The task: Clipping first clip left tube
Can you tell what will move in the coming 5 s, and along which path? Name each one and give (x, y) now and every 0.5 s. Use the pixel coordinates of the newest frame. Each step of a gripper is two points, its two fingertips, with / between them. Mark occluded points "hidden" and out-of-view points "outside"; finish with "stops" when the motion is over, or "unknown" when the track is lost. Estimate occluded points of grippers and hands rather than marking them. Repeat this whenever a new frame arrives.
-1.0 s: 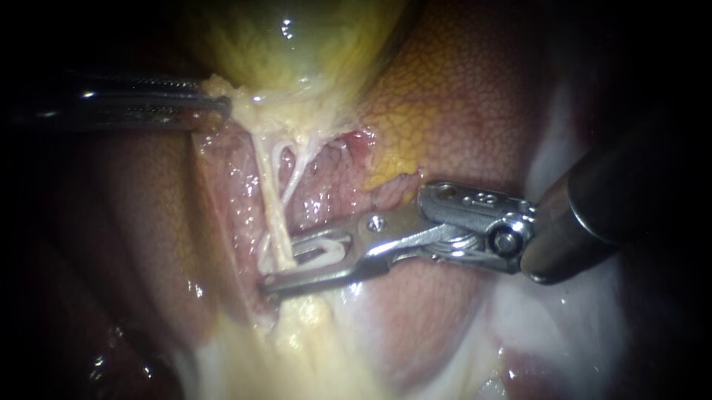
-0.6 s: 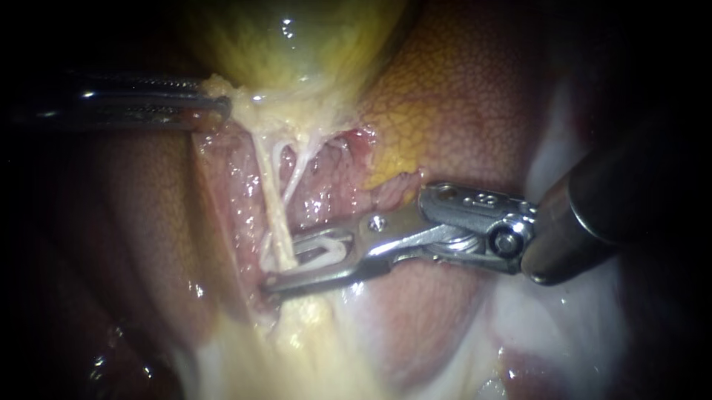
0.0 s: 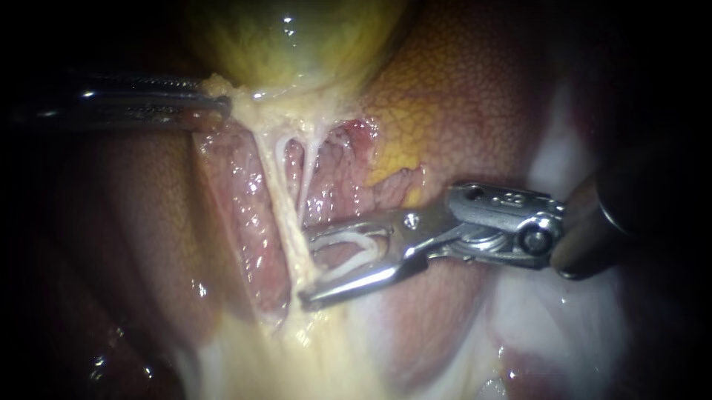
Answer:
white surgical clip: (339, 254) (385, 250) (393, 258) (379, 255) (366, 253) (356, 247) (349, 236) (343, 227) (334, 234) (322, 260) (313, 272)
thin pale tube (cystic artery): (305, 191) (332, 192) stops
right gripper: (293, 240)/(300, 303) (340, 229)/(353, 298) (338, 237)/(362, 316) (327, 235)/(347, 311) (316, 232)/(333, 306) (307, 227)/(324, 298) (304, 217)/(320, 286) (302, 208)/(313, 276) (293, 214)/(303, 284) (278, 242)/(293, 312) (266, 261)/(280, 320)

